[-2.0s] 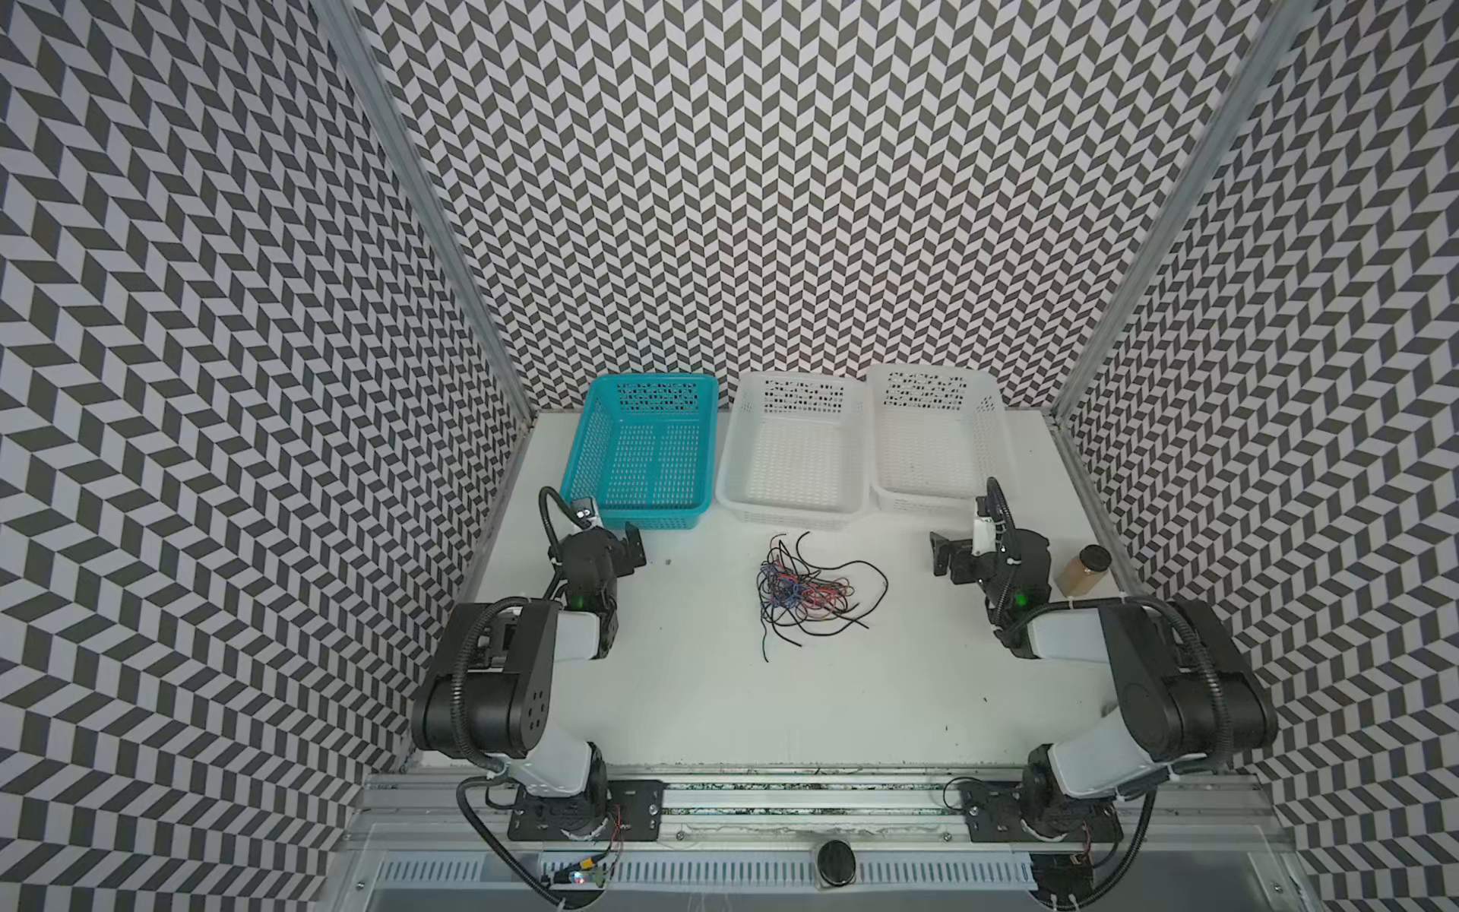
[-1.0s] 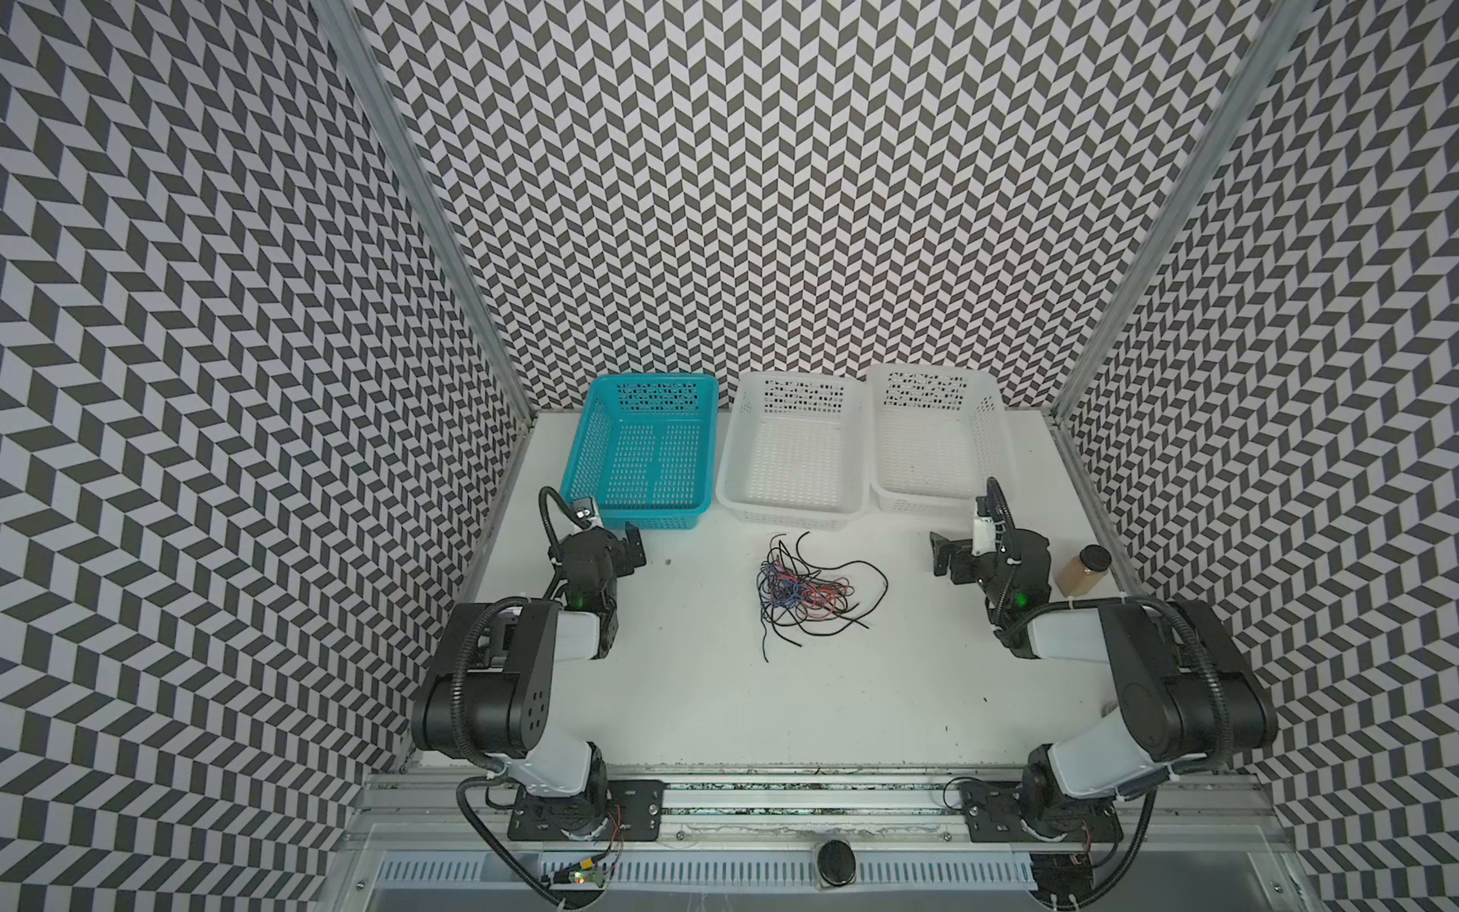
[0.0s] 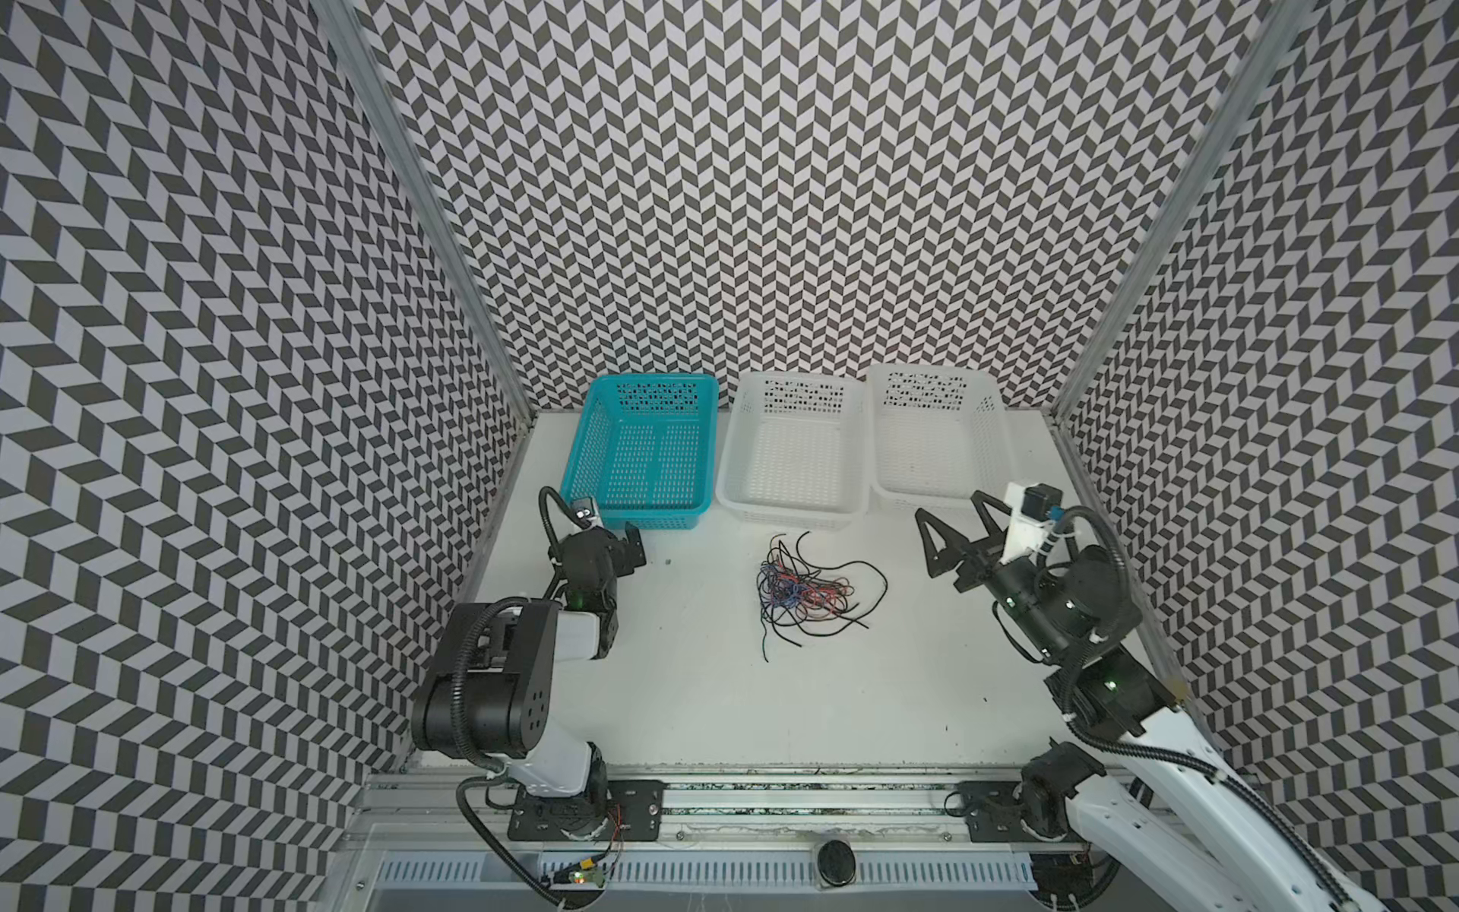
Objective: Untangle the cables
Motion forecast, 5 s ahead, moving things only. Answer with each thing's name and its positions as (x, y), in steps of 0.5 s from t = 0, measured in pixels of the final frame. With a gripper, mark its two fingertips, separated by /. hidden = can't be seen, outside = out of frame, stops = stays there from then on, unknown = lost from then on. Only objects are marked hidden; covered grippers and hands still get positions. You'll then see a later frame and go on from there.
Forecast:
short black cable: (825, 588) (825, 588) (825, 588) (824, 588) (815, 593) (803, 615) (797, 623) stops
long black cable: (798, 597) (798, 597) (798, 597) (798, 597) (793, 599) (778, 610) (770, 613) (768, 611) (764, 624) stops
red cable: (809, 595) (809, 595) (808, 595) (806, 592) (800, 592) (785, 611) (777, 620) (777, 618) (773, 631) stops
blue cable: (784, 588) (784, 588) (784, 588) (784, 585) (781, 585) (766, 598) (756, 601) (755, 595) (749, 608) stops
robot's left gripper: (571, 537)/(626, 525) (559, 529)/(615, 514) (573, 518)/(618, 485) (638, 558)/(671, 522) (676, 591)/(719, 564) (713, 616)/(755, 595) (739, 609)/(748, 604) (738, 603)/(739, 602) (736, 614)/(738, 613) stops
robot's right gripper: (922, 511)/(974, 496) (835, 558)/(883, 543) (802, 575)/(850, 560) (796, 582)/(831, 568) (790, 576)/(799, 572) (778, 592)/(779, 591) (767, 605)/(768, 604) (776, 592)/(782, 586) (778, 591)/(790, 576) (777, 584)/(784, 576) (775, 587)/(776, 586)

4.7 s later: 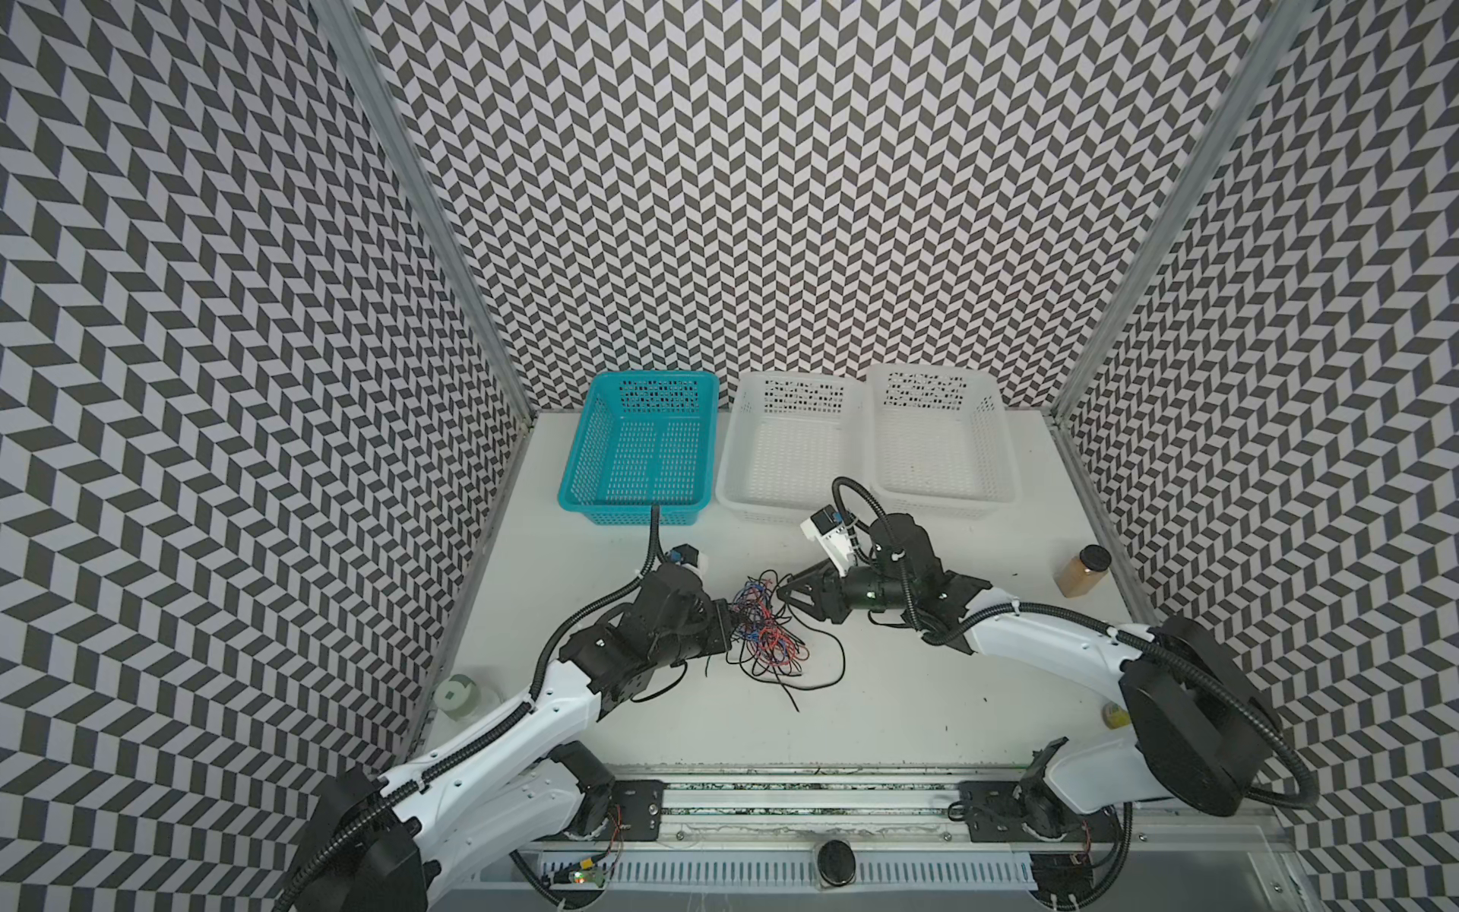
short black cable: (793, 636) (795, 632) (806, 590) (827, 527) (859, 462) (877, 431) (876, 414) (847, 419) (814, 453) stops
long black cable: (764, 627) (756, 625) (755, 625) (755, 625) (759, 624) (770, 616) (781, 599) stops
red cable: (773, 636) (765, 634) (761, 639) (759, 644) (761, 643) (769, 632) (782, 611) stops
blue cable: (752, 611) (745, 609) (741, 615) (739, 620) (741, 619) (751, 611) (764, 594) stops
robot's left gripper: (734, 619)/(736, 619) (726, 619)/(728, 618) (723, 621)/(725, 620) (720, 631)/(722, 631) (721, 633)/(723, 633) (728, 627)/(730, 627) (741, 609)/(742, 609) (756, 579)/(758, 579) stops
robot's right gripper: (773, 589)/(781, 580) (784, 578)/(784, 578) (831, 534)/(831, 534) (916, 457)/(916, 457) (945, 380)/(946, 380) (936, 319)/(936, 319) (937, 302)/(937, 302) (879, 320)/(879, 320) (819, 392)/(826, 391) (817, 452)/(841, 444) (803, 590)/(822, 577)

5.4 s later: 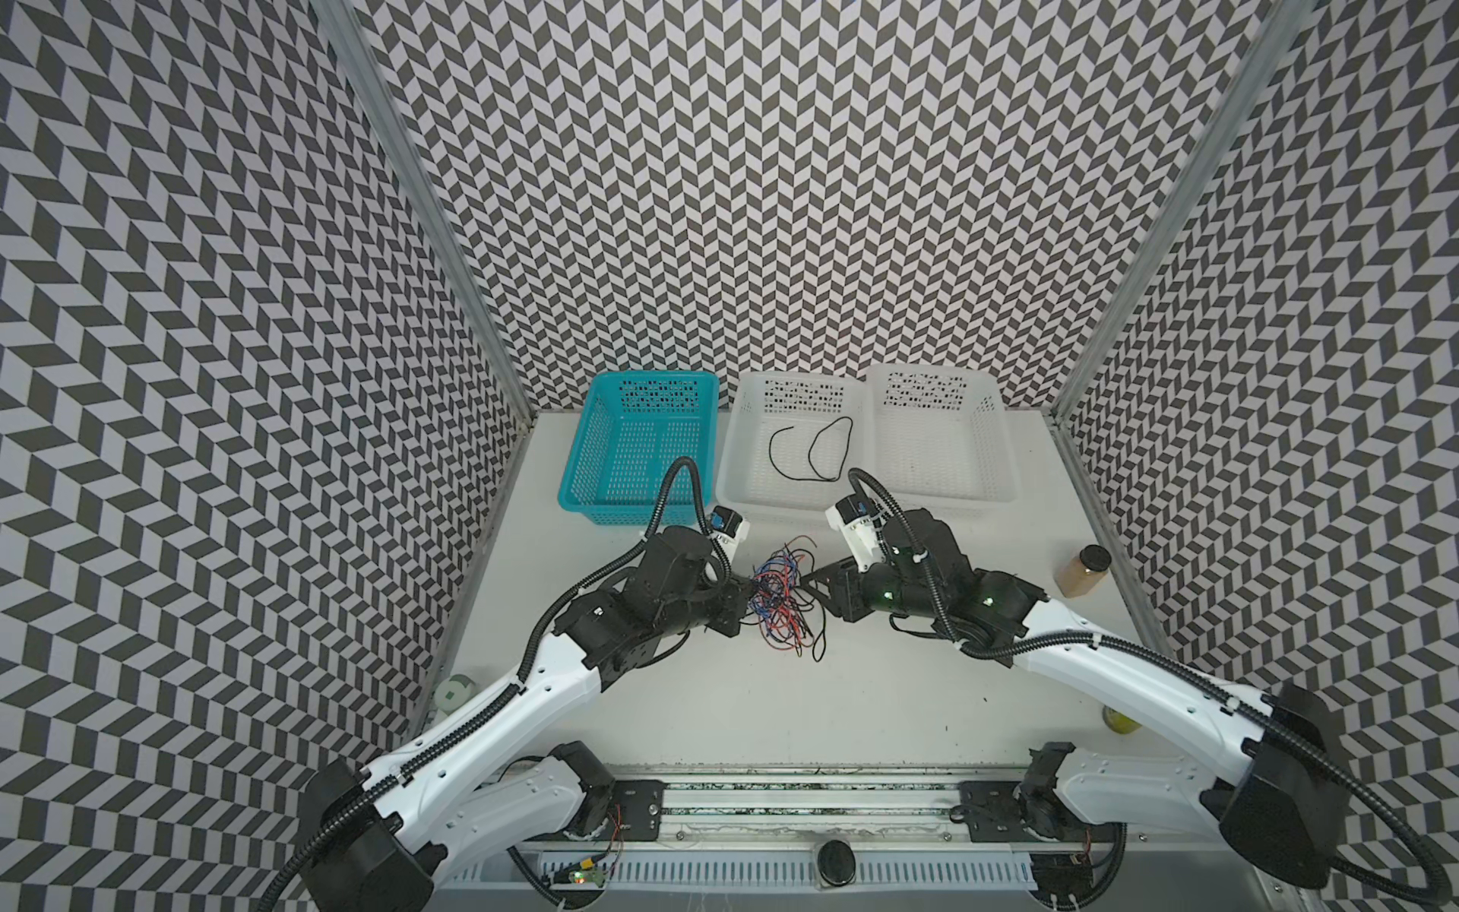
long black cable: (791, 604) (784, 609) (796, 609) (834, 577) (873, 566) (820, 612) (809, 627) (807, 633) (812, 633) (842, 594) (879, 558)
robot's right gripper: (796, 576)/(809, 570) (819, 576)/(819, 576) (865, 563)/(865, 563) (1002, 479)/(1002, 479) (1138, 425)/(1138, 425) (915, 518)/(915, 518) (820, 564)/(829, 559) (808, 595)/(829, 584) (819, 606)/(823, 604) (913, 534)/(913, 534) (1005, 446)/(1005, 446)

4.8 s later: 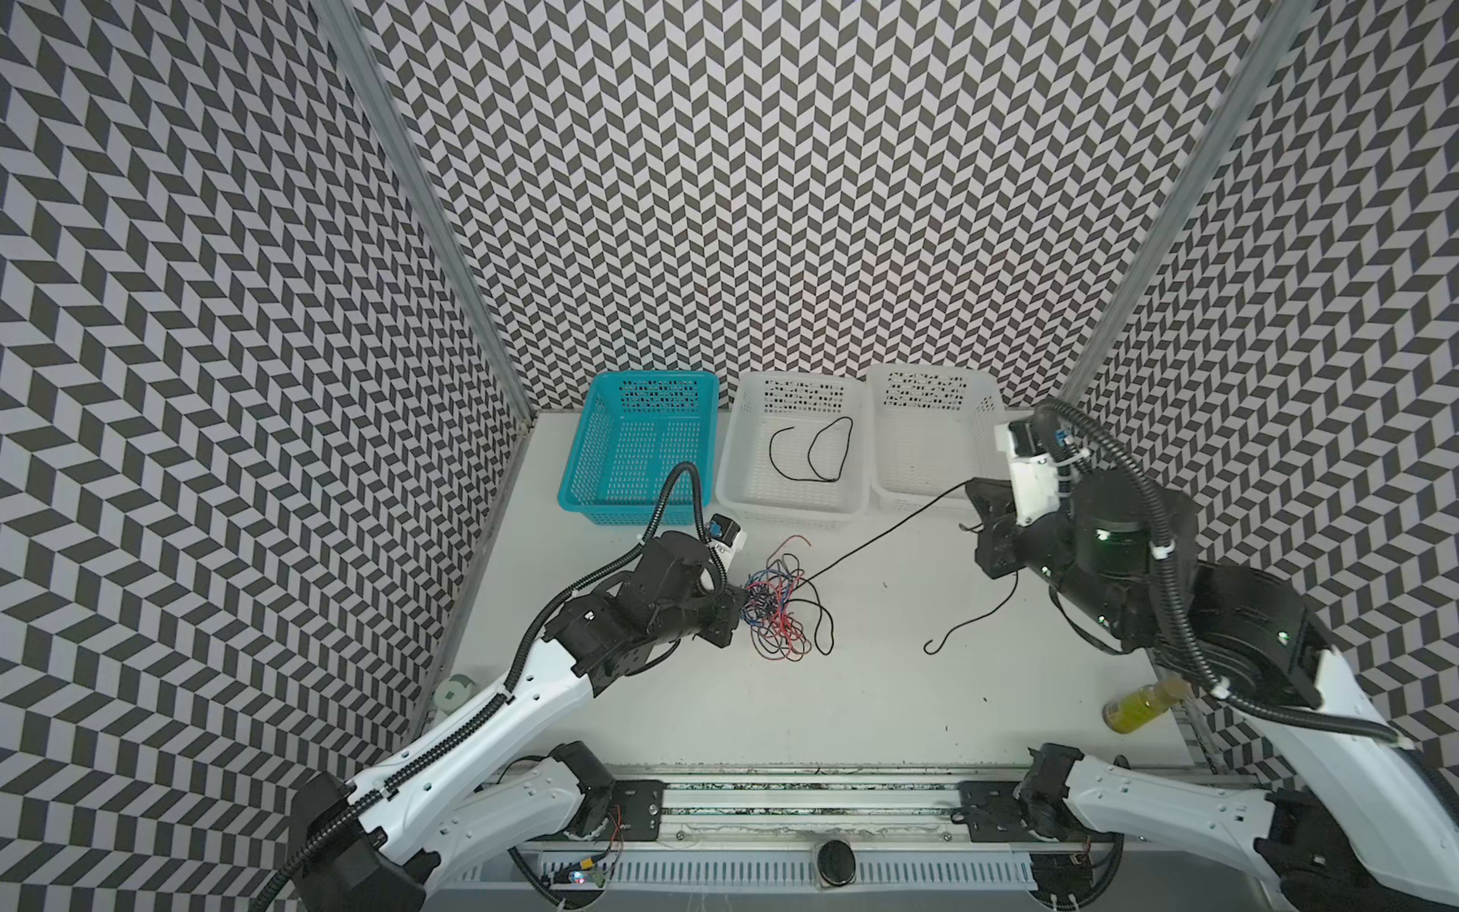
long black cable: (873, 565) (891, 543) (830, 604) (818, 616) (810, 619) (813, 629) (831, 640) (831, 648) (820, 659) stops
red cable: (777, 618) (789, 611) (768, 618) (774, 620) (770, 609) (777, 609) (817, 611) (824, 623) (808, 640) stops
blue cable: (766, 597) (770, 593) (755, 595) (758, 591) (753, 584) (756, 586) (791, 591) (796, 606) (784, 629) stops
robot's left gripper: (741, 594)/(743, 595) (745, 590)/(747, 591) (731, 595)/(733, 596) (734, 595)/(736, 595) (732, 589)/(733, 590) (727, 596)/(729, 596) (695, 580)/(711, 582) (733, 606)/(757, 609) (753, 608)/(769, 611) stops
robot's right gripper: (971, 481)/(971, 481) (1009, 422)/(1009, 422) (881, 519)/(898, 509) (784, 597)/(798, 580) (757, 618)/(769, 605) (777, 614)/(779, 612) (832, 614)/(833, 613) (818, 630)/(819, 629) (809, 651)/(810, 649) stops

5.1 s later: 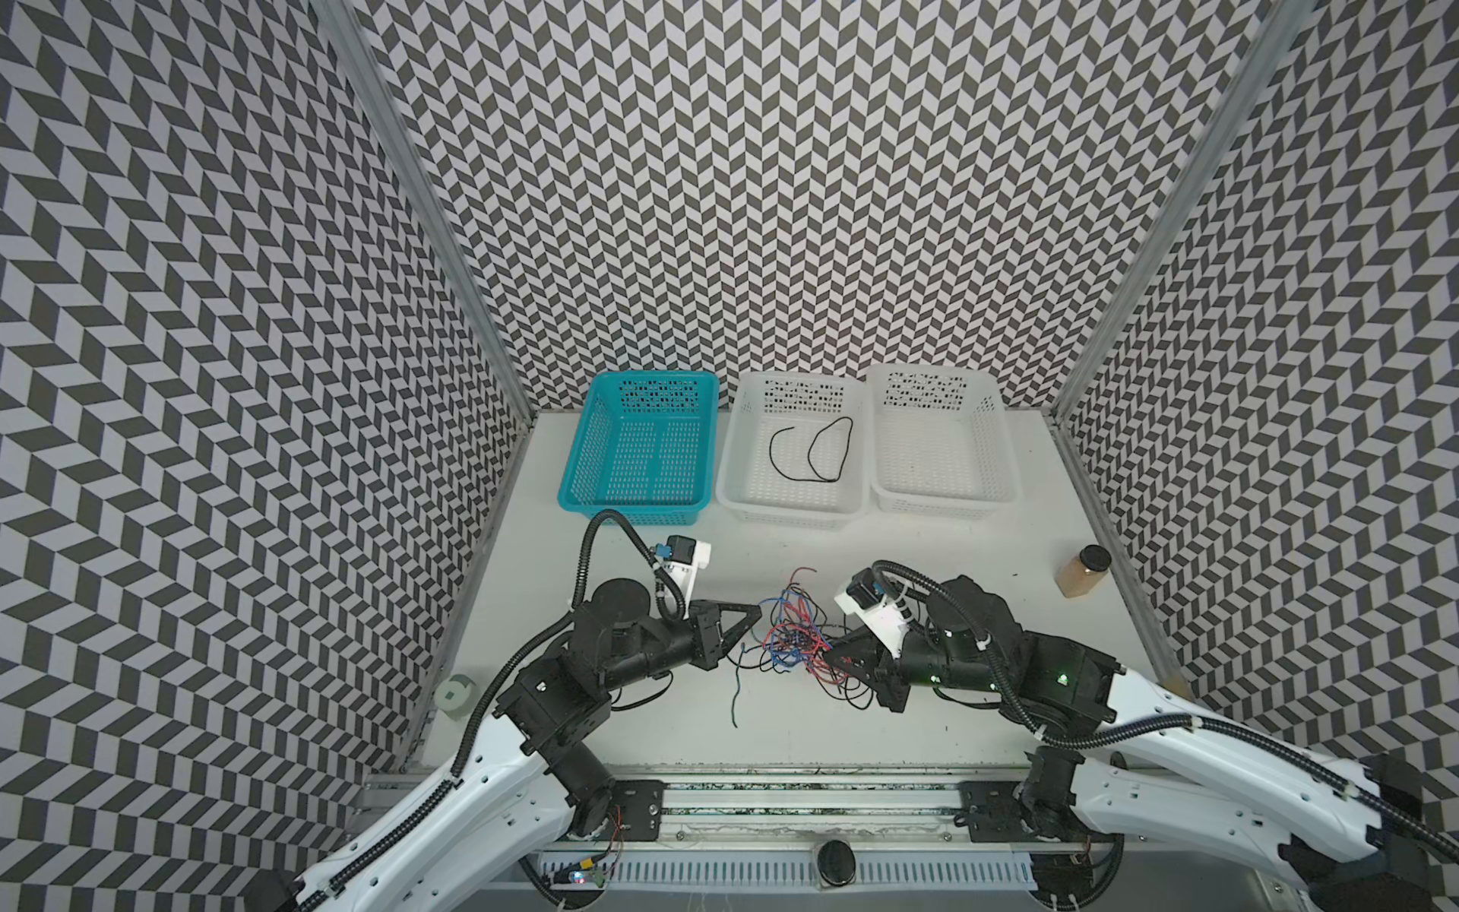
long black cable: (821, 661) (780, 632) (780, 636) (778, 633) (777, 629) (776, 619) (775, 609) (778, 606) (781, 606) (784, 606) (789, 622)
red cable: (814, 643) (750, 627) (757, 620) (754, 621) (752, 618) (744, 609) (736, 599) (735, 600) (737, 603) (739, 606) (760, 615)
blue cable: (789, 632) (745, 634) (750, 632) (749, 634) (748, 632) (742, 622) (735, 613) (735, 612) (736, 614) (736, 616) (753, 613)
robot's left gripper: (756, 608)/(757, 609) (745, 603)/(746, 603) (752, 597)/(752, 597) (753, 596)/(754, 596) (749, 596)/(750, 596) (728, 595)/(729, 595) (731, 597)/(732, 597) (744, 596)/(744, 596) stops
robot's right gripper: (818, 649)/(820, 644) (821, 644)/(835, 620) (774, 632)/(785, 615) (764, 620)/(769, 612) (771, 608)/(771, 608) (836, 604)/(836, 604) (851, 603)/(869, 594) (767, 597)/(787, 584) (753, 612)/(777, 610) (738, 599)/(768, 585) (738, 596)/(746, 588)

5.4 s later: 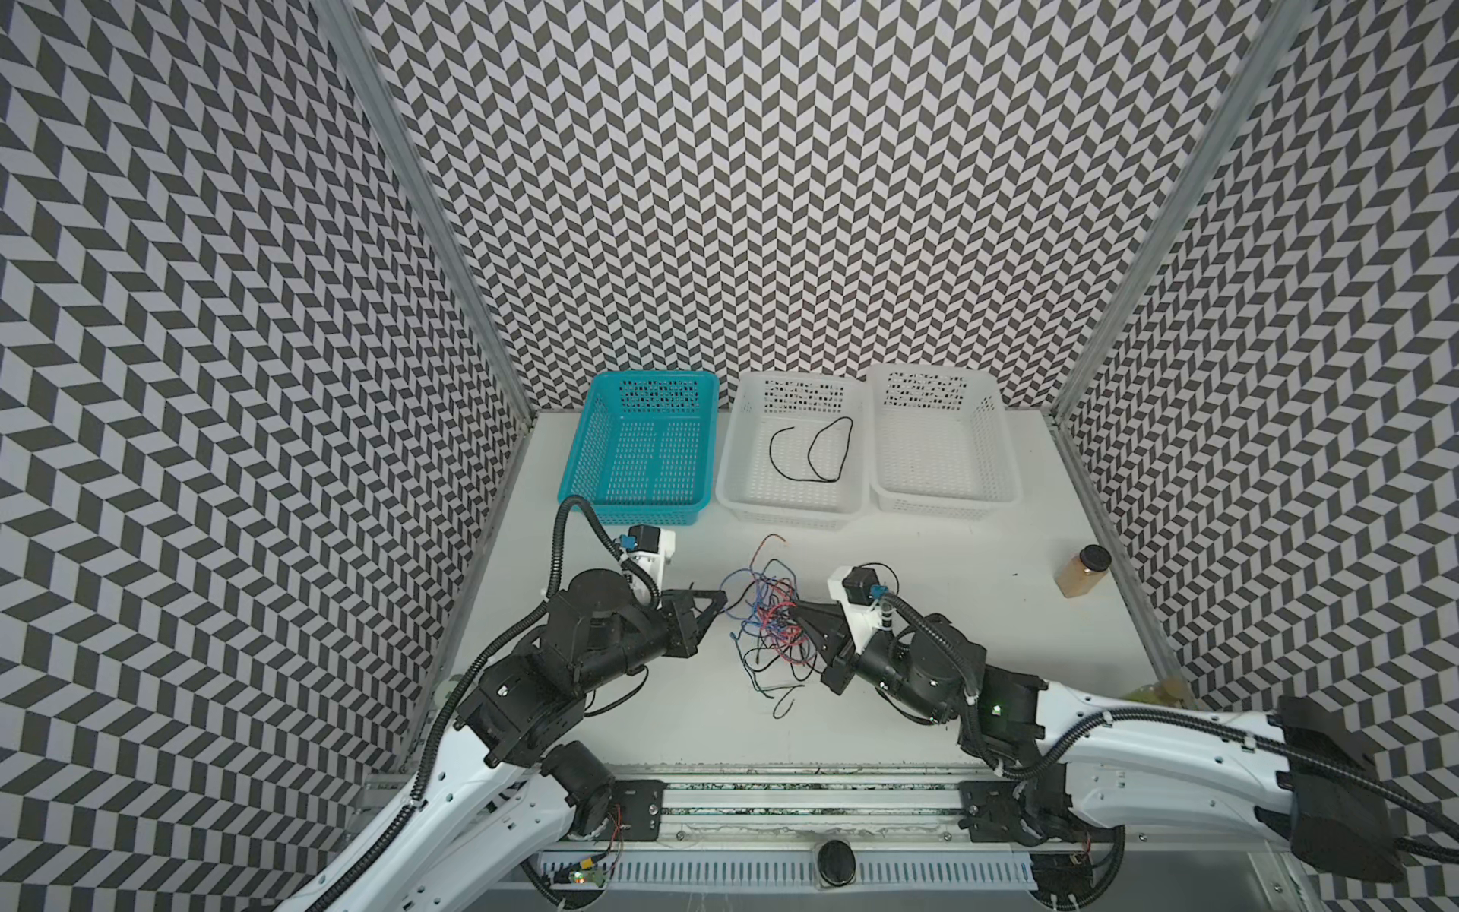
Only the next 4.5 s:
long black cable: (793, 634) (834, 626) (839, 626) (835, 637) (828, 643) (828, 645) (828, 648) (826, 648) (822, 648) (833, 657)
red cable: (777, 622) (866, 616) (861, 627) (833, 629) (814, 627) (816, 622) (816, 620) (816, 619) (814, 623) (834, 623)
blue cable: (766, 611) (854, 599) (846, 610) (816, 612) (793, 606) (793, 606) (796, 604) (796, 603) (796, 602) (809, 615)
robot's left gripper: (722, 595)/(722, 595) (687, 591)/(688, 591) (707, 595)/(715, 592) (771, 632)/(788, 635) (805, 653)/(824, 670) (793, 640)/(818, 657) (796, 633)/(812, 641) (797, 629)/(815, 637) (801, 627)/(813, 633) (797, 640)/(798, 640)
robot's right gripper: (790, 601)/(790, 601) (863, 595)/(863, 595) (871, 608)/(871, 608) (840, 608)/(840, 608) (824, 605)/(824, 605) (825, 604)/(825, 604) (820, 610)/(820, 610) (818, 609)/(818, 609) (808, 612)/(808, 612) (848, 601)/(848, 601)

